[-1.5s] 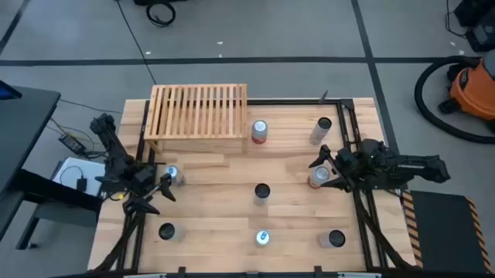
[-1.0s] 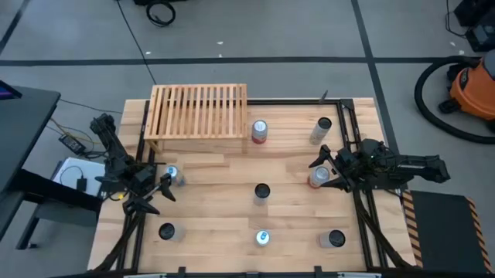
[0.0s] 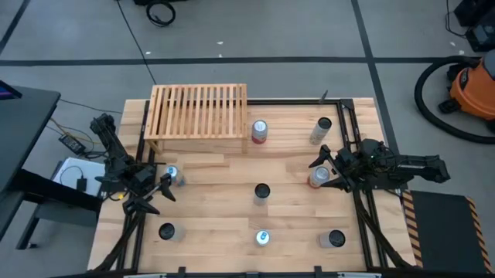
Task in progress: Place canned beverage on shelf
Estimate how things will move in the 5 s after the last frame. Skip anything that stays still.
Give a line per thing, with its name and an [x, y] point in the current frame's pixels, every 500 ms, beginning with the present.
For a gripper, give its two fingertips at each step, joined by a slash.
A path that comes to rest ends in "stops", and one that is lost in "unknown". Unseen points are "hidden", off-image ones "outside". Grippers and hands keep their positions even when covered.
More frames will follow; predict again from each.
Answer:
robot's left gripper: [175, 202]/[160, 214] [176, 196]/[164, 213] [180, 183]/[173, 202] [182, 171]/[178, 189] [183, 160]/[184, 177] [180, 156]/[182, 172] [174, 162]/[169, 181] [165, 166]/[157, 185] [165, 166]/[162, 183] [166, 164]/[166, 181] [167, 163]/[170, 179]

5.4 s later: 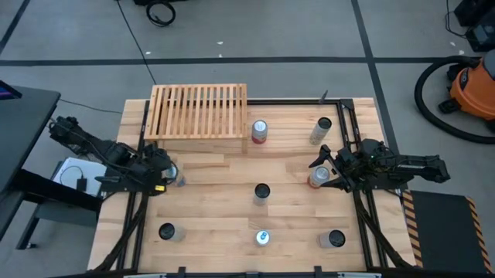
slim silver can with blue tab: [176, 175] [176, 175] [176, 175] [176, 176] [175, 178] [172, 159] [175, 141] [182, 131] [179, 120] [172, 108] [170, 106]
robot's left gripper: [170, 164]/[174, 179] [172, 165]/[176, 180] [173, 168]/[176, 183] [175, 168]/[178, 181] [175, 171]/[176, 183] [166, 146]/[168, 158] [175, 133]/[177, 146] [181, 121]/[184, 134] [177, 109]/[181, 121] [170, 99]/[174, 110] [167, 97]/[173, 106]
robot's right gripper: [321, 185]/[309, 167] [321, 185]/[309, 167] [321, 185]/[309, 167] [321, 185]/[309, 167] [321, 185]/[309, 167] [321, 185]/[309, 167] [321, 185]/[309, 167] [320, 184]/[309, 166] [323, 161]/[316, 142] [327, 153]/[322, 134] [329, 147]/[324, 128]

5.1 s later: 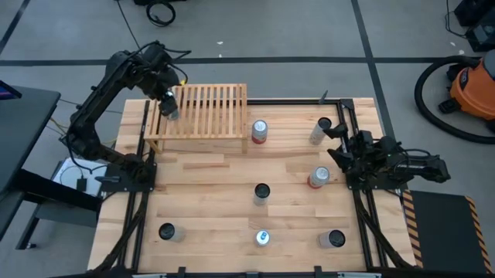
slim silver can with blue tab: [169, 106] [168, 90] [166, 85] [166, 92] stops
robot's left gripper: [167, 96]/[173, 105] [160, 74]/[169, 81] [162, 76]/[171, 83] [161, 86]/[169, 94] [163, 87]/[169, 96] [163, 84]/[169, 94] [163, 84]/[169, 95] [163, 84]/[170, 95] [162, 73]/[170, 86] [169, 81]/[175, 92] [173, 93]/[177, 107]
robot's right gripper: [327, 148]/[323, 130] [324, 150]/[320, 131] [324, 150]/[320, 131] [324, 151]/[319, 132] [324, 151]/[319, 133] [324, 151]/[319, 133] [324, 151]/[318, 133] [324, 151]/[318, 133] [323, 150]/[318, 133] [322, 144]/[319, 127] [304, 135]/[302, 121]

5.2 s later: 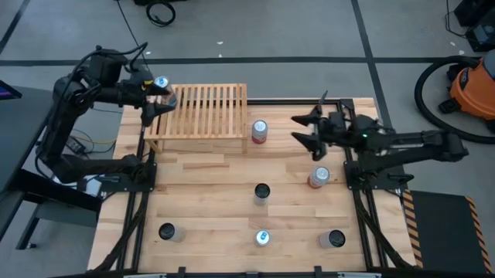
robot's left gripper: [169, 94]/[174, 108] [163, 93]/[169, 108] [166, 86]/[176, 97] [152, 81]/[166, 92] [141, 82]/[156, 92] [139, 84]/[154, 94] [141, 86]/[155, 97] [147, 93]/[160, 104] [152, 88]/[166, 97] [151, 82]/[166, 91] [155, 82]/[169, 90]
robot's right gripper: [289, 132]/[288, 117] [245, 115]/[248, 99] [242, 102]/[246, 88] [223, 100]/[226, 87] [199, 95]/[202, 82] [184, 99]/[186, 86] [182, 104]/[184, 92] [184, 101]/[186, 88] [189, 94]/[190, 80] [195, 94]/[195, 79] [195, 96]/[196, 81]

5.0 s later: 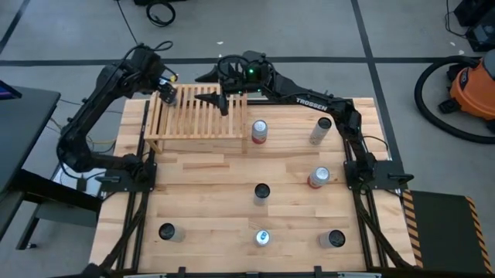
robot's right gripper: [195, 96]/[196, 81] [195, 96]/[196, 81] [196, 97]/[196, 82] [196, 99]/[196, 84] [196, 97]/[197, 82] [197, 95]/[197, 80] [201, 91]/[202, 75] [217, 78]/[219, 63] [232, 70]/[233, 54] [238, 68]/[241, 50] [241, 86]/[245, 64]

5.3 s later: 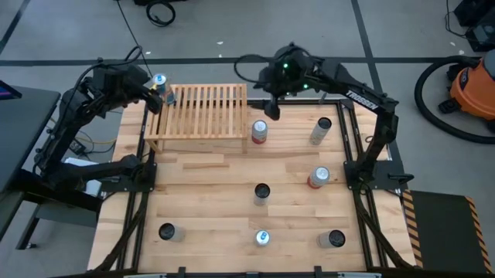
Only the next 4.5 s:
robot's left gripper: [152, 80]/[164, 90] [163, 88]/[172, 100] stops
robot's right gripper: [250, 109]/[253, 91] [257, 125]/[260, 109] [257, 128]/[260, 113] [257, 133]/[261, 119] [255, 133]/[259, 119] [256, 134]/[260, 120] [256, 133]/[259, 121] [256, 134]/[259, 122] [256, 137]/[259, 122] [257, 139]/[260, 123]

